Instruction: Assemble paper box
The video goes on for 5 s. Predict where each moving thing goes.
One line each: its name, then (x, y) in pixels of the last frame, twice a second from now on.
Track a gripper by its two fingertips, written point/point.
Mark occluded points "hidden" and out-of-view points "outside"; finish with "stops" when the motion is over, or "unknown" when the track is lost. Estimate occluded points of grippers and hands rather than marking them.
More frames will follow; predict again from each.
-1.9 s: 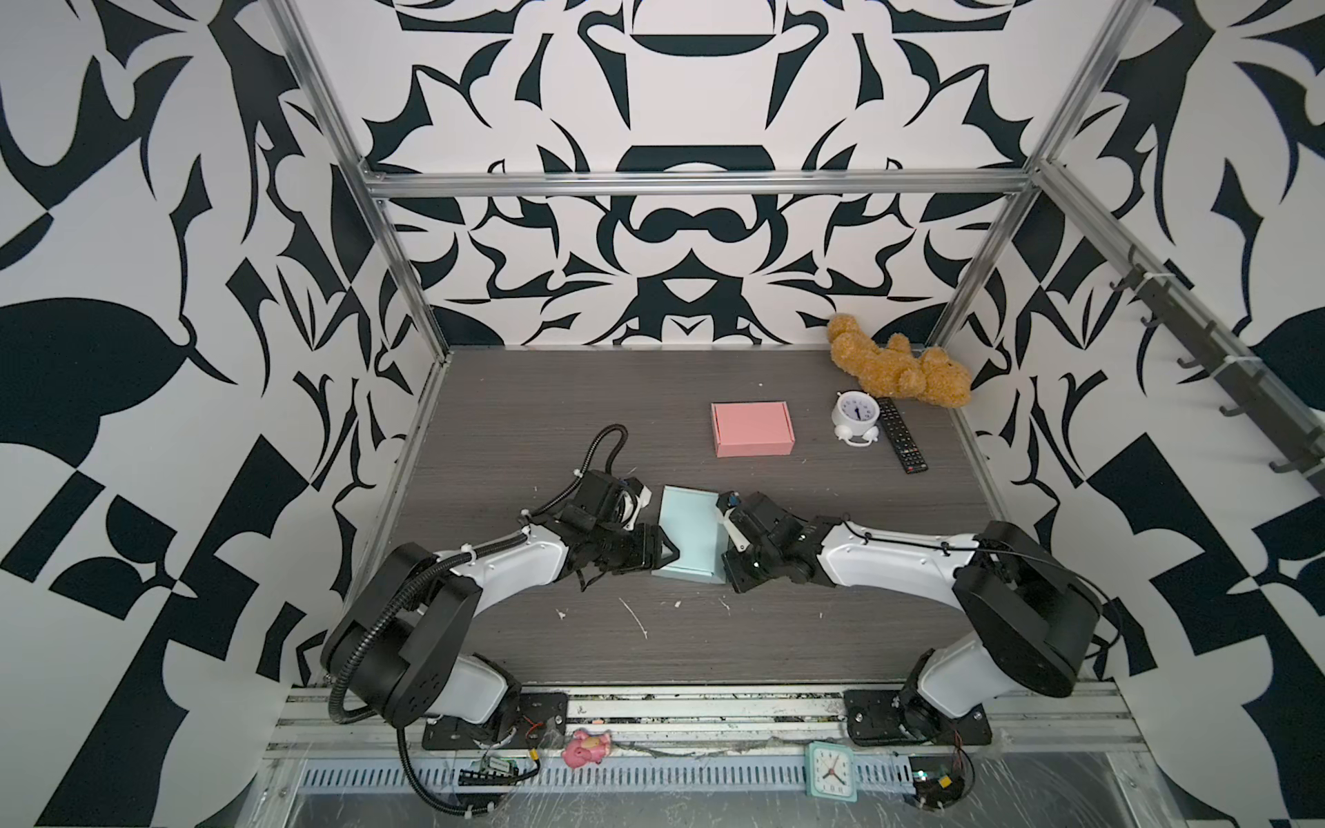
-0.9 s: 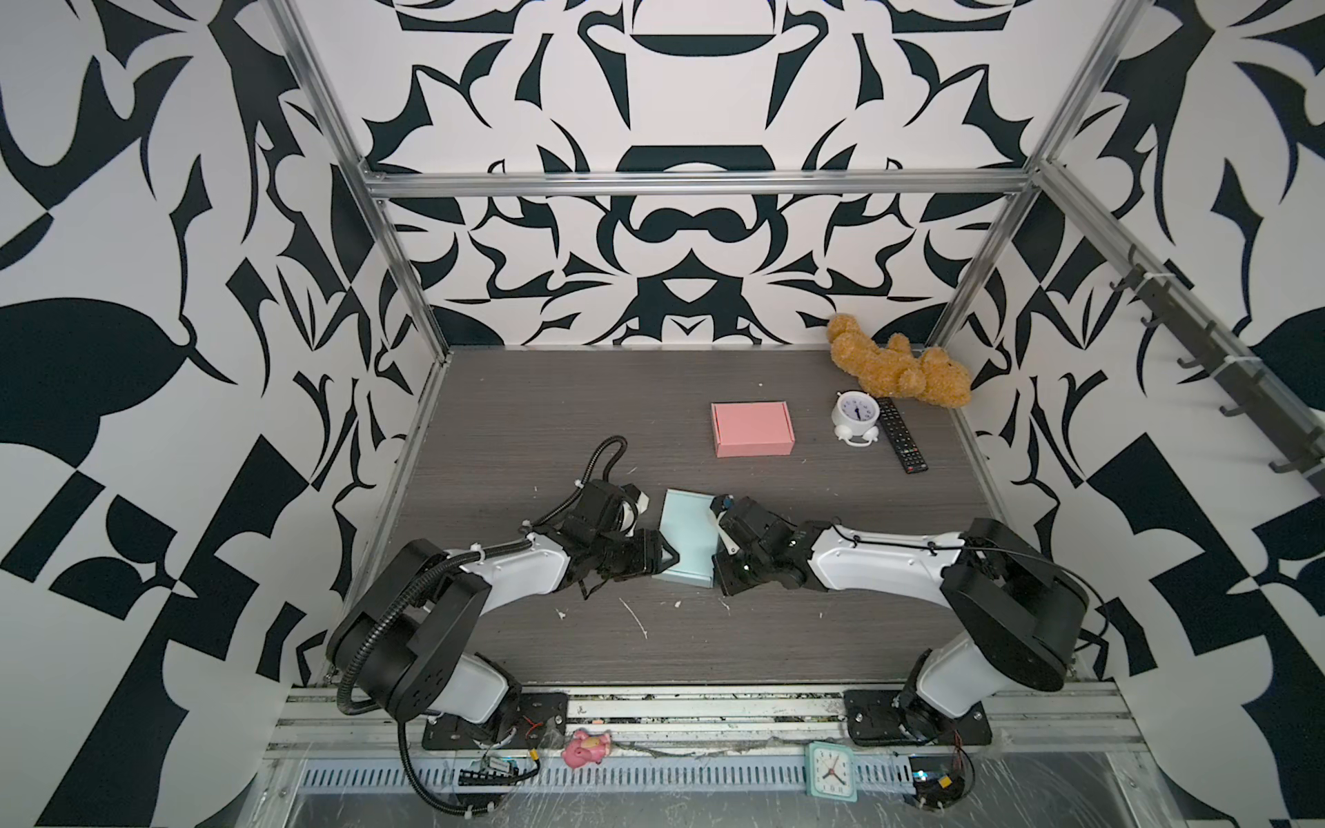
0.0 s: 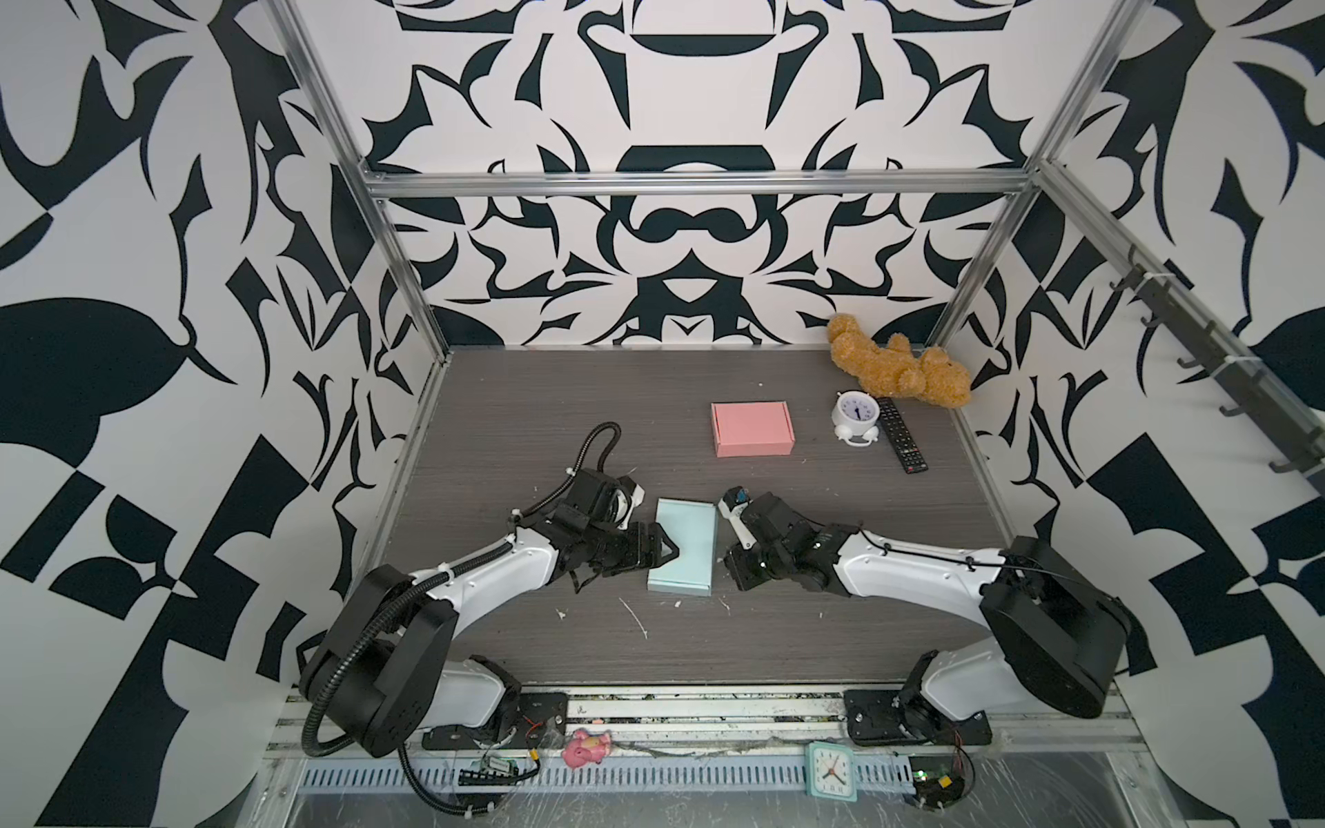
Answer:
left gripper: (679, 555)/(677, 546) (673, 530)/(671, 520) (683, 517)/(679, 507) (686, 519)/(682, 509) (689, 520)/(685, 509) (687, 513)/(681, 502) (669, 517)/(665, 507) (678, 575)/(676, 563) (688, 609)/(686, 596) stops
right gripper: (725, 563)/(725, 553) (731, 528)/(731, 517) (723, 522)/(723, 511) (721, 522)/(721, 511) (720, 528)/(722, 518) (722, 538)/(725, 526) (723, 532)/(728, 520) (699, 522)/(704, 509) (680, 517)/(685, 504) stops

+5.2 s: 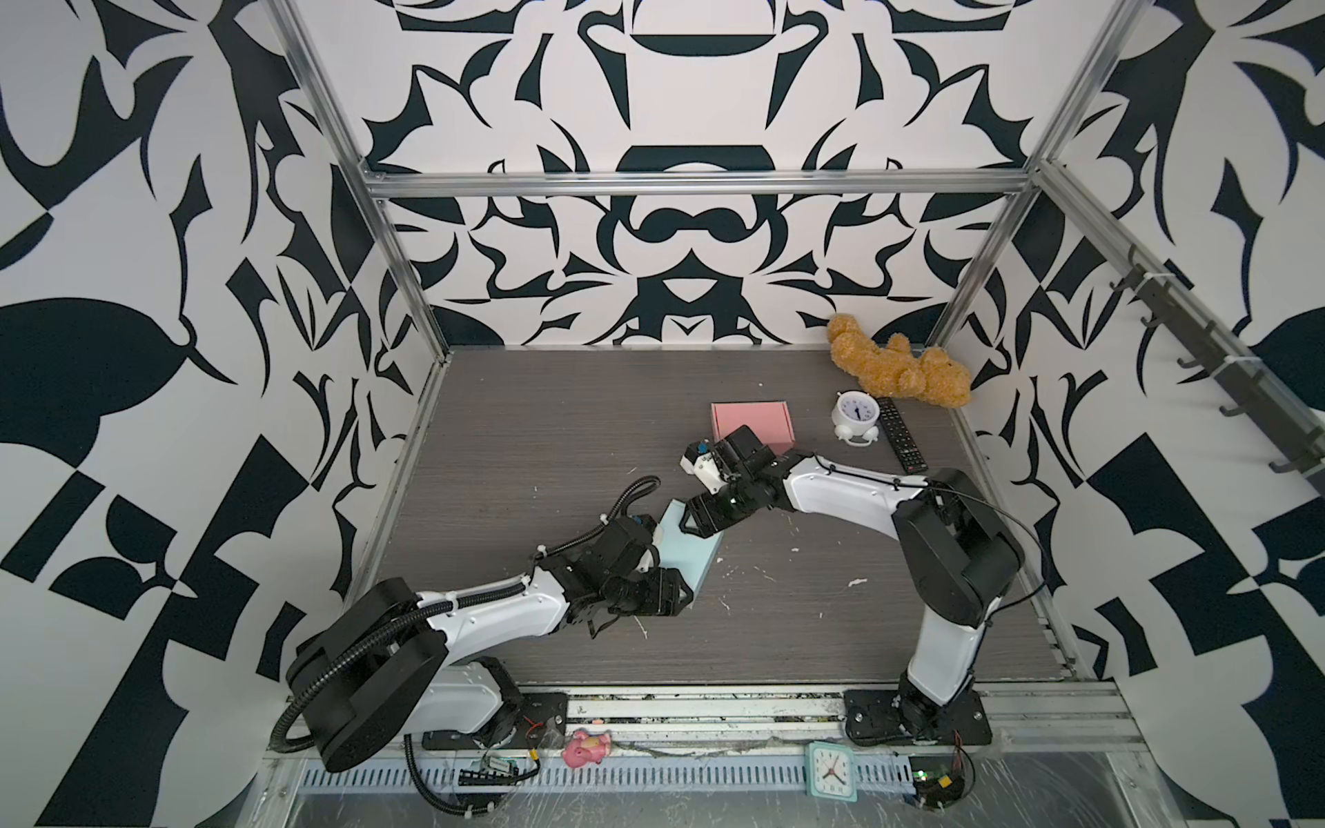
light blue paper box: (681, 551) (679, 547) (673, 536) (662, 514) (657, 486) (653, 461) (649, 442) (647, 433) stops
left gripper: (692, 600)/(687, 590) (674, 574)/(668, 562) (660, 554)/(656, 542) (646, 522)/(642, 511) (641, 489)/(636, 479) (637, 463)/(632, 452) (633, 443)/(629, 433) (633, 430)/(627, 421) (633, 425)/(628, 415) (636, 422)/(629, 414) (623, 422)/(615, 412)
right gripper: (679, 528)/(685, 513) (688, 536)/(694, 524) (683, 531)/(689, 519) (673, 515)/(675, 504) (665, 488)/(670, 478) (662, 464)/(665, 453) (657, 445)/(660, 435) (653, 438)/(658, 428) (649, 437)/(653, 427) stops

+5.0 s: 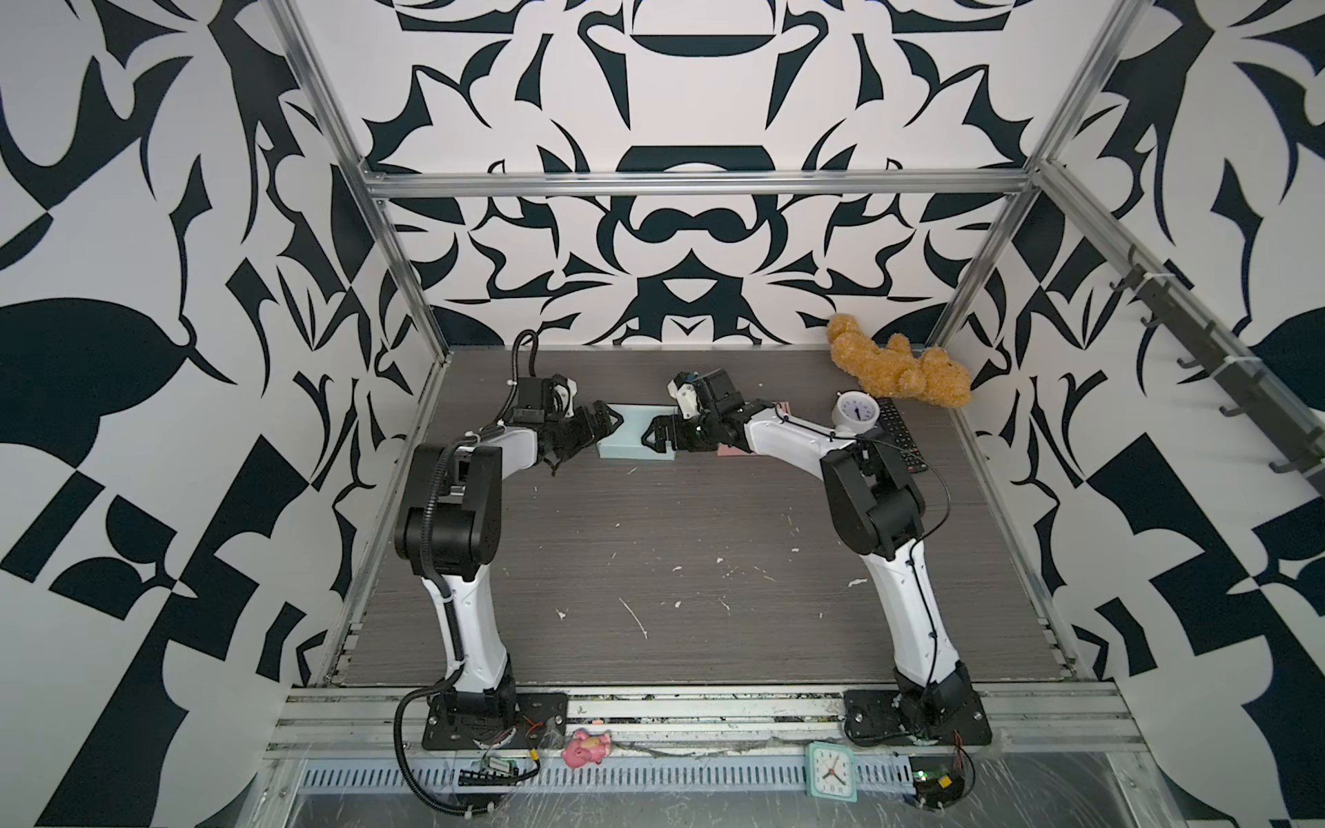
left gripper: (623, 422)/(615, 412) (613, 442)/(605, 432) (602, 462)/(594, 451) (578, 509)/(573, 489) (544, 528)/(532, 499) (548, 543)/(537, 513) (553, 535)/(546, 501) (560, 515)/(553, 482) (565, 508)/(560, 472) stops
right gripper: (642, 441)/(646, 431) (662, 447)/(668, 436) (683, 453)/(689, 441) (752, 503)/(743, 482) (820, 520)/(820, 482) (835, 530)/(839, 491) (842, 519)/(850, 485) (836, 513)/(842, 481) stops

